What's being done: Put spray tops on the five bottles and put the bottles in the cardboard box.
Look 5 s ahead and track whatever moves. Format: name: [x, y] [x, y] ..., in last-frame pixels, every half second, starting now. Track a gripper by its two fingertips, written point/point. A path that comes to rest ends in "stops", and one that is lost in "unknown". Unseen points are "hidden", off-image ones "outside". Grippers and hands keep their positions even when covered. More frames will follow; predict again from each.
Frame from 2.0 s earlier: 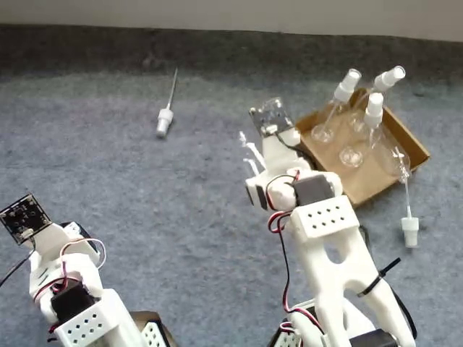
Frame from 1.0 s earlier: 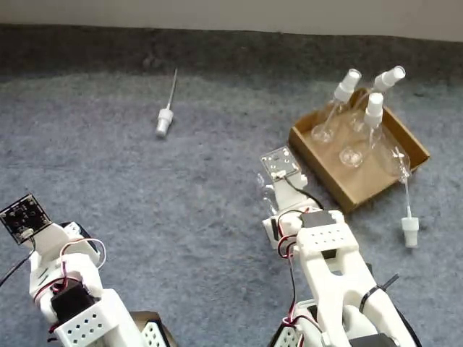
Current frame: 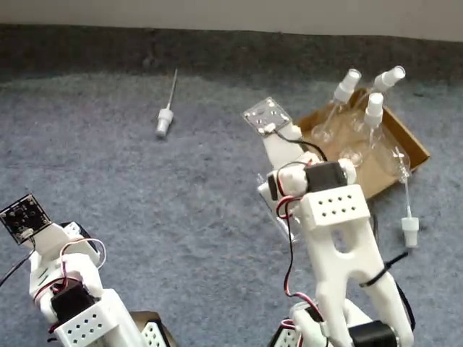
clear plastic bottle: [278, 210] [278, 210] [278, 210] [279, 212] hidden hidden hidden hidden hidden hidden [281, 196]
left gripper: [62, 226]/[68, 223] [62, 226]/[68, 223] [62, 226]/[68, 223] [62, 226]/[68, 223] [63, 226]/[69, 224] [64, 226]/[71, 225] [69, 215]/[92, 217] [72, 193]/[106, 202] [114, 155]/[146, 172] [130, 140]/[160, 152] [146, 125]/[174, 133]
right gripper: [265, 195]/[294, 179] [258, 213]/[289, 197] [260, 220]/[291, 203] [267, 220]/[293, 208] [265, 212]/[294, 200] [264, 203]/[294, 192] [261, 199]/[294, 189] stops

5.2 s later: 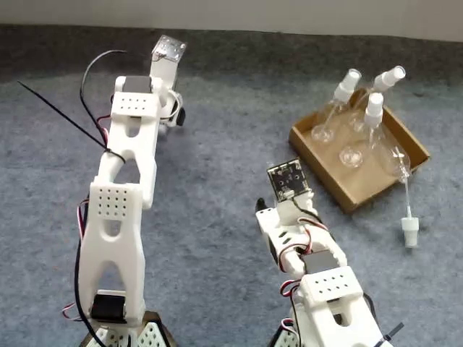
white spray top with tube: hidden [173, 109] hidden [164, 102] [169, 113] [158, 154] [152, 200] [169, 195] [172, 186] [177, 189] [181, 195]
left gripper: [153, 119]/[180, 125] [158, 119]/[178, 125] [156, 114]/[170, 120] [152, 109]/[166, 116] [155, 120]/[169, 129] [141, 158]/[152, 169] [136, 199]/[144, 213] [155, 191]/[160, 205] [157, 183]/[161, 197] [161, 182]/[162, 198] [164, 187]/[165, 203]

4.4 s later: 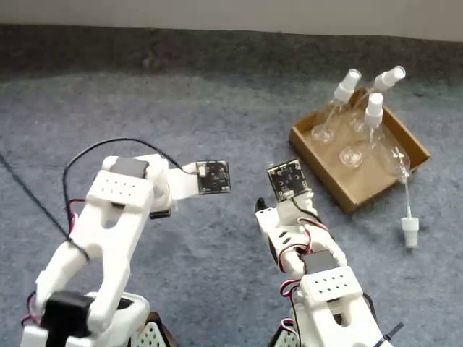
white spray top with tube: [176, 188] [180, 194] [184, 200] [184, 201] [184, 202] [184, 202] [184, 202] [184, 204] [178, 222] [166, 222] [165, 182]
left gripper: [161, 181]/[162, 197] [164, 186]/[164, 202] [166, 191]/[166, 207] [156, 178]/[170, 193] [147, 176]/[173, 186] [148, 204]/[173, 198] [151, 209]/[177, 196] [154, 211]/[178, 197] [149, 226]/[174, 214] [145, 223]/[164, 213] [151, 166]/[169, 160]

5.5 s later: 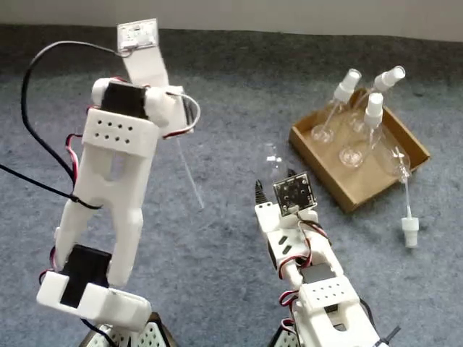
clear plastic bottle: [276, 180] [278, 173] [286, 169] [266, 172] [257, 174] [257, 174] [257, 174] [257, 174] [256, 177] [256, 185] [256, 186]
white spray top with tube: [179, 145] [220, 119] [246, 126] [252, 98] [225, 65] [223, 64] [239, 101] [255, 138] [254, 151] [253, 163] [253, 166]
left gripper: [164, 120]/[184, 115] [205, 93]/[229, 93] [228, 105]/[260, 115] [236, 81]/[268, 96] [205, 49]/[237, 54] [203, 49]/[236, 54] [222, 89]/[252, 95] [241, 129]/[269, 137] [242, 143]/[267, 151] [239, 154]/[263, 163] [239, 158]/[267, 170]
right gripper: [258, 180]/[289, 168] [259, 171]/[292, 163] [264, 165]/[302, 156] [245, 173]/[282, 158] [237, 174]/[273, 159] [237, 174]/[273, 159] [237, 175]/[273, 160] [237, 175]/[273, 160] [237, 181]/[272, 165] [238, 192]/[272, 176] [238, 192]/[272, 175]

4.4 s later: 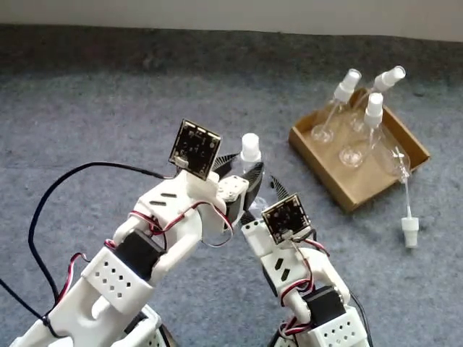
clear plastic bottle: [256, 184] [256, 186] [256, 187] [256, 188] [256, 188] [310, 171] [378, 137] [376, 144] [373, 150] [371, 155] [371, 163]
white spray top with tube: [252, 162] [253, 165] [253, 169] [253, 171] [252, 171] [315, 149] [388, 111] [386, 118] [384, 124] [381, 131] [380, 139]
clear bottle with spray top: [335, 108] [335, 108] [335, 108] [335, 108] [335, 108] [335, 108] [335, 108] [335, 108] [335, 108] [331, 109] [326, 112]
clear bottle with spray top: [374, 101] [374, 101] [374, 101] [374, 101] [374, 101] [374, 101] [374, 101] [374, 101] [374, 101] [375, 94] [375, 84]
clear bottle with spray top: [362, 133] [362, 133] [362, 133] [362, 133] [362, 133] [362, 133] [362, 133] [363, 130] [364, 125] [357, 113] [344, 109]
left gripper: [239, 153]/[263, 162] [239, 157]/[266, 168] [239, 161]/[270, 175] [232, 163]/[265, 179] [213, 175]/[245, 194] [148, 181]/[172, 187] [150, 217]/[170, 223] [153, 219]/[167, 223] [156, 220]/[165, 221] stops
right gripper: [238, 192]/[272, 176] [238, 192]/[272, 175] [239, 192]/[273, 175] [239, 192]/[273, 175] [239, 192]/[273, 175] [293, 167]/[332, 160] [357, 128]/[396, 129] [357, 132]/[393, 135] [356, 136]/[391, 140] [356, 142]/[389, 146] [355, 149]/[388, 154]

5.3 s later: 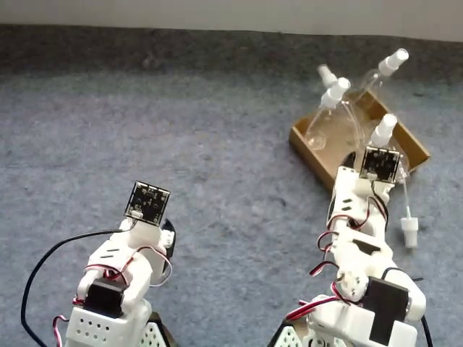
white spray top with tube: [378, 141] [380, 147] stops
clear bottle with spray top: [375, 84] [376, 93] [375, 101] [372, 103] stops
left gripper: [158, 218]/[167, 220] [160, 215]/[168, 217] [161, 213]/[169, 215] [161, 213]/[169, 215] [161, 213]/[169, 215] [157, 212]/[165, 214] [142, 211]/[150, 212] [130, 218]/[139, 219] [139, 231]/[147, 232] [142, 239]/[150, 241] [145, 247]/[153, 249]
right gripper: [354, 151]/[386, 156] [352, 160]/[386, 165] [351, 168]/[386, 173] [351, 167]/[386, 172] [354, 164]/[392, 169] [362, 152]/[402, 157] [341, 156]/[370, 159] [298, 183]/[307, 182] [288, 205]/[295, 205] [293, 223]/[301, 222] [298, 241]/[306, 240]

